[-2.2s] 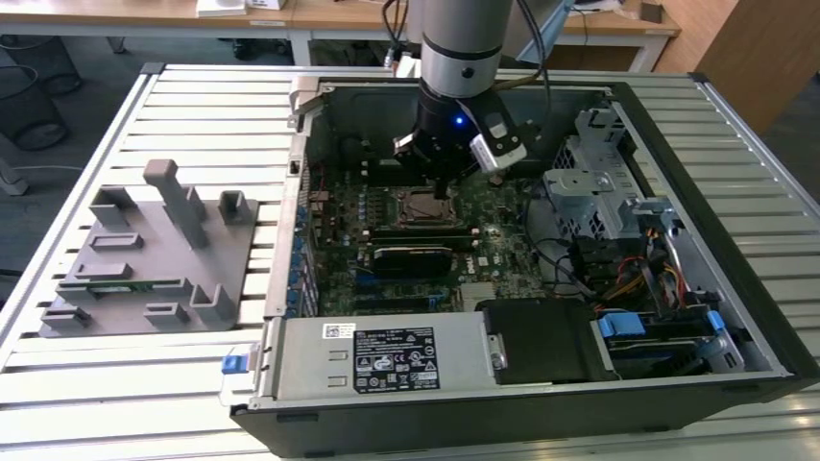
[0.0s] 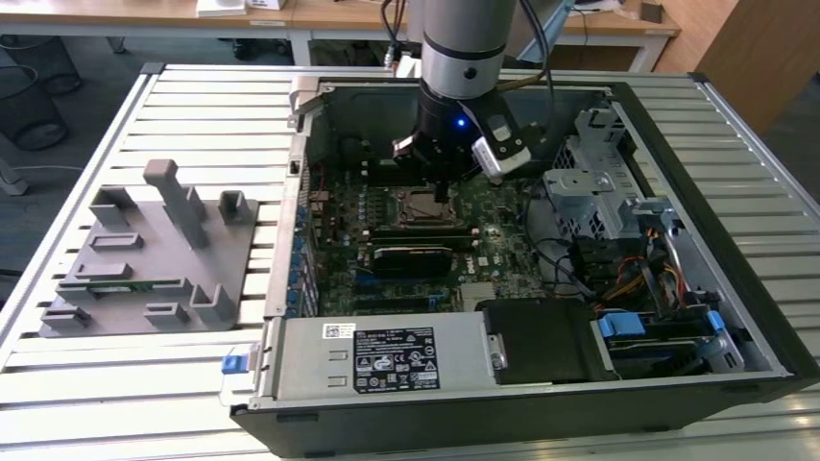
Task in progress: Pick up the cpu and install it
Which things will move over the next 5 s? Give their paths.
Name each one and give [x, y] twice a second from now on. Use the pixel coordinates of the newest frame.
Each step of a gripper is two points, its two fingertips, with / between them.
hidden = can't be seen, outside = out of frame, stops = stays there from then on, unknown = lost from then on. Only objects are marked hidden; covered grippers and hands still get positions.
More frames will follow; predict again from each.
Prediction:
gripper: [438, 205]/[438, 205] [437, 205]/[436, 205] [434, 205]/[433, 205] [434, 205]/[433, 205] [433, 205]/[433, 205] [433, 209]/[432, 209] [432, 213]/[431, 213] [431, 214]/[431, 214] [431, 217]/[430, 217] stops

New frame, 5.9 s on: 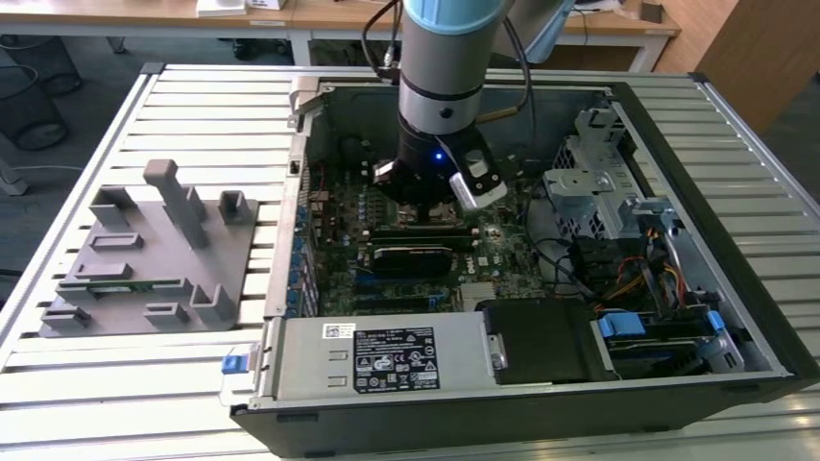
gripper: [421, 224]/[420, 224] [419, 224]/[419, 224] [416, 226]/[416, 227] [412, 227]/[412, 227] [410, 229]/[409, 229] [409, 231]/[409, 231] [408, 234]/[408, 234] [407, 235]/[406, 235] [402, 236]/[402, 236] stops

